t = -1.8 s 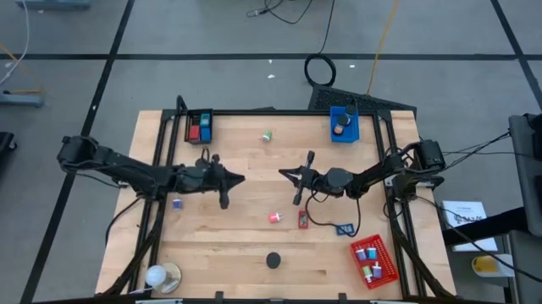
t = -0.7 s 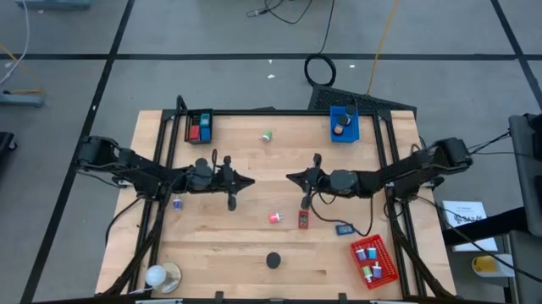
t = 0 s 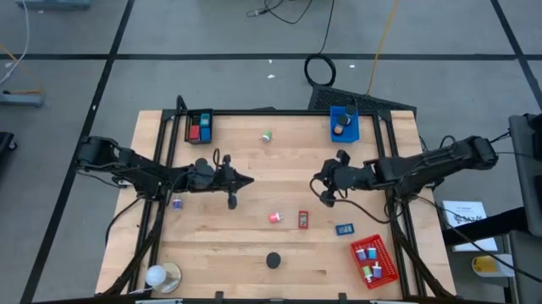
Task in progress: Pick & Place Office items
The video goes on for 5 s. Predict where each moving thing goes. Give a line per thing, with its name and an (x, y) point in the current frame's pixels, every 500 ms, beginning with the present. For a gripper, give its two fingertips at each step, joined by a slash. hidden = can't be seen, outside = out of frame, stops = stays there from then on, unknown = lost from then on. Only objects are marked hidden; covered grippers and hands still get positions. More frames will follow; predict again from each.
robot's left gripper: (254, 179)/(254, 180) (254, 179)/(254, 179) (254, 177)/(254, 178) (254, 177)/(254, 179) (253, 180)/(254, 182) (253, 182)/(254, 184) (253, 191)/(253, 192) (253, 195)/(253, 197) (260, 198)/(260, 200) stops
robot's right gripper: (314, 176)/(314, 176) (318, 190)/(318, 190) (322, 197)/(322, 196) (325, 202)/(326, 201) (323, 206)/(323, 205) (313, 208)/(314, 205) (317, 214)/(320, 203) (316, 216)/(317, 211) (291, 214)/(292, 204) (274, 222)/(272, 206) (272, 223)/(271, 213)

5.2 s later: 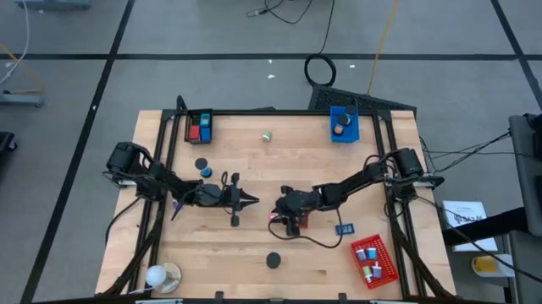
small pink and white bottle: (275, 217) (304, 213) (332, 225) (354, 242) (362, 254) hidden hidden hidden (378, 260) stops
robot's right gripper: (272, 221)/(272, 214) (299, 214)/(301, 207) (335, 229)/(338, 224) (354, 251)/(358, 245) (367, 263)/(372, 256) (375, 262)/(381, 256) (378, 262)/(384, 256) (377, 260)/(387, 252) (378, 252)/(379, 251) (329, 219)/(329, 219) (309, 202)/(309, 202)

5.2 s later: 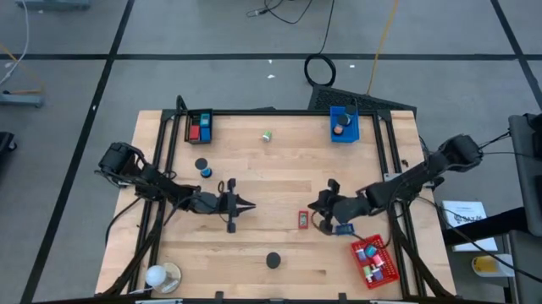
red rectangular sharpener: (303, 220) (303, 220) (303, 220) (303, 220) (303, 220) (306, 219) (309, 218) (299, 217) (285, 215) (280, 203) (280, 203)
robot's left gripper: (256, 205)/(256, 207) (255, 203)/(255, 204) (255, 203)/(255, 204) (255, 203)/(255, 204) (255, 203)/(255, 204) (254, 203)/(255, 204) (254, 203)/(254, 205) (254, 203)/(254, 205) (256, 202)/(256, 204) (265, 188)/(266, 204) (281, 190)/(283, 212)
robot's right gripper: (308, 206)/(308, 206) (304, 221)/(306, 215) (302, 224)/(309, 210) (299, 223)/(307, 210) (298, 218)/(306, 205) (308, 216)/(312, 201) (312, 219)/(309, 204) (311, 220)/(309, 211) (287, 219)/(287, 209) (281, 208)/(281, 198) (281, 207)/(280, 197)

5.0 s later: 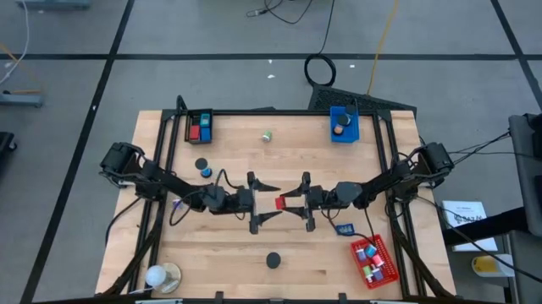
red rectangular sharpener: (280, 203) (280, 202) (279, 198) (264, 176) (213, 140) hidden hidden hidden hidden hidden (196, 122)
robot's left gripper: (280, 189)/(282, 212) (284, 193)/(285, 208) (284, 192)/(285, 203) (270, 170)/(273, 180) (210, 133)/(217, 138) (193, 115)/(201, 116) (193, 116)/(201, 117) (189, 118)/(202, 119) (196, 116)/(204, 118) (231, 134)/(231, 134) (246, 161)/(246, 161)
robot's right gripper: (281, 207)/(280, 197) (281, 208)/(280, 198) (282, 212)/(280, 196) (280, 210)/(281, 190) (281, 196)/(284, 186) (282, 193)/(282, 189) stops

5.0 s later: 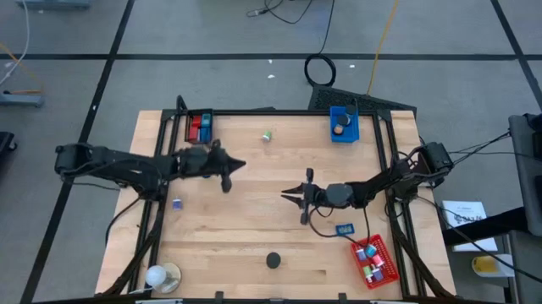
round black-topped stamp: (274, 260) (274, 260) (274, 260) (274, 260) (274, 260) (274, 260) (274, 260) hidden hidden hidden (343, 157)
robot's left gripper: (246, 162)/(246, 163) (237, 176)/(237, 177) (237, 178)/(237, 179) (237, 177)/(237, 178) (237, 178)/(237, 179) stops
robot's right gripper: (281, 194)/(282, 192) (287, 180)/(287, 180) (282, 220)/(282, 219) (279, 261)/(277, 244) (275, 272)/(270, 249) (271, 272)/(267, 256) (272, 265)/(269, 253) (304, 179)/(310, 169) (334, 158)/(342, 153) (336, 156)/(346, 151) (345, 146)/(359, 138)

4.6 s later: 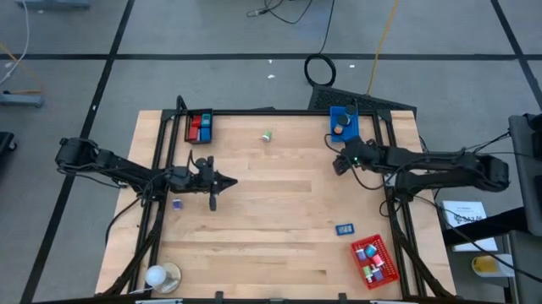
round black-topped stamp: hidden (343, 157) (343, 157) (343, 157) (344, 153) (348, 134) stops
robot's right gripper: (336, 155)/(347, 150) (349, 147)/(363, 139) (338, 158)/(352, 146) (340, 161)/(352, 150) (340, 156)/(347, 150) (350, 125)/(360, 120) (346, 127)/(354, 122) (345, 132)/(354, 127) (341, 125)/(355, 118) (333, 124)/(346, 117) (334, 123)/(346, 116)

